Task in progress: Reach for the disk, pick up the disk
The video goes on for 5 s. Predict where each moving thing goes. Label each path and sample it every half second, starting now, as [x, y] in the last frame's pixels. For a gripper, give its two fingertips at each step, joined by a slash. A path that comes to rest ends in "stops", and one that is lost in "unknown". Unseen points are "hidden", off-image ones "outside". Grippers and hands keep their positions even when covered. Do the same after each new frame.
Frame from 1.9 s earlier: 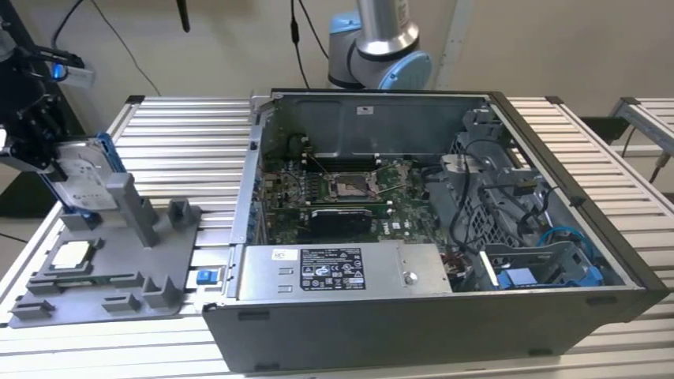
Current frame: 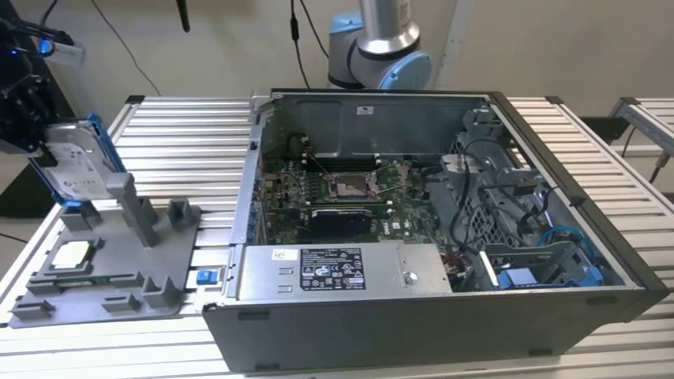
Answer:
hard disk in blue caddy: [82, 161] [78, 156] [74, 149] [70, 144] [66, 139] [61, 133] [57, 126] [52, 120] [48, 114] [43, 106] [39, 99]
gripper: [54, 159]/[54, 159] [50, 154]/[50, 154] [46, 148]/[46, 148] [42, 142]/[42, 142] [38, 136]/[38, 136] [34, 130]/[34, 130] [29, 124]/[29, 124] [25, 117]/[25, 117] [20, 110]/[20, 110] [15, 103]/[15, 103] [10, 95]/[10, 95]

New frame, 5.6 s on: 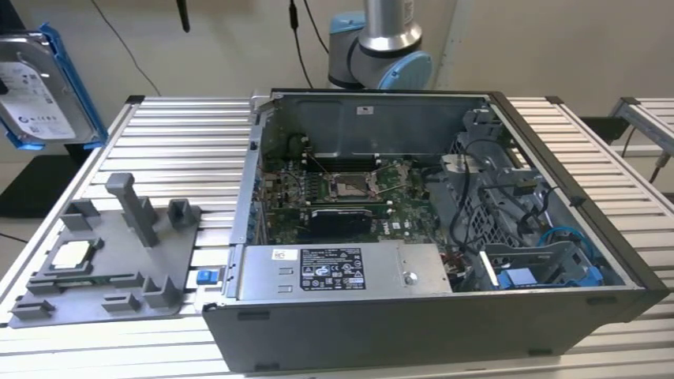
hard disk in blue caddy: [34, 91] [27, 79] [21, 68] [15, 58] [9, 43] [4, 29] [2, 13] [1, 6] stops
gripper: [3, 85]/[3, 85] outside outside outside outside outside outside outside outside stops

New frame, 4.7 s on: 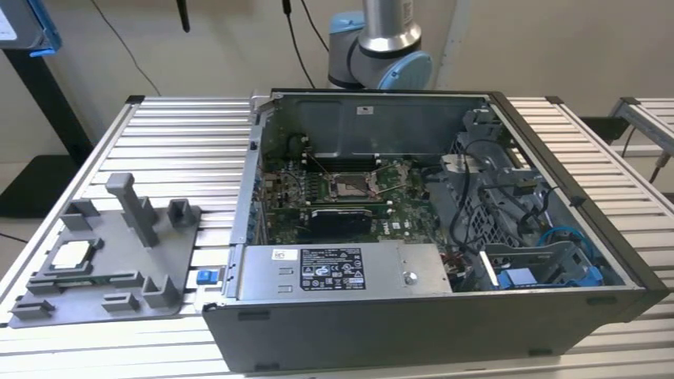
hard disk in blue caddy: [0, 2] [3, 2] [13, 2] [28, 2] [47, 2] [67, 2] [88, 2] [114, 2] [135, 2] [154, 2] [173, 2]

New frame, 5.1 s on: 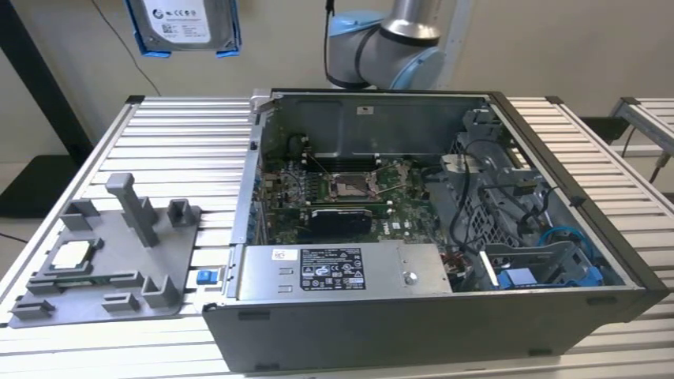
hard disk in blue caddy: [177, 2] [199, 2] [219, 2] [239, 2] [258, 2] [278, 2] [297, 2] [314, 2] [331, 2] [349, 2] [360, 2]

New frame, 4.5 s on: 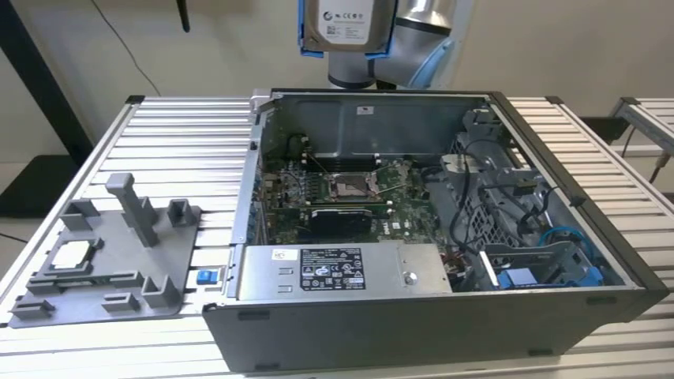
hard disk in blue caddy: [349, 2] [360, 2] [371, 2] [383, 2] [394, 2] [405, 2] [418, 2] [429, 2] [440, 2] [452, 2] [463, 2]

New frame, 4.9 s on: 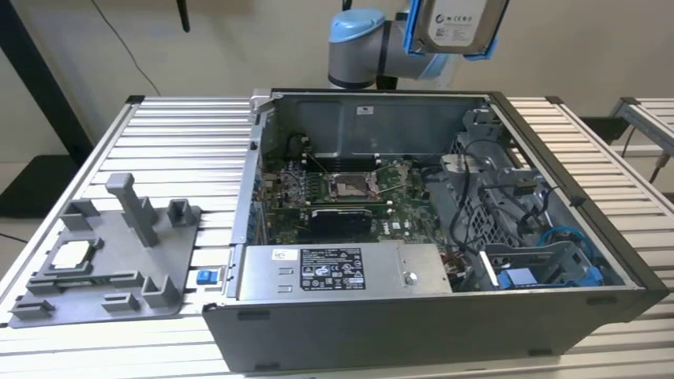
hard disk in blue caddy: [461, 2] [468, 3] [475, 4] [481, 5] [487, 5] [487, 6] [492, 10] [498, 15] [504, 21] [511, 28] [519, 36]
gripper: outside outside outside outside outside outside outside outside outside outside [510, 3]/[510, 3]

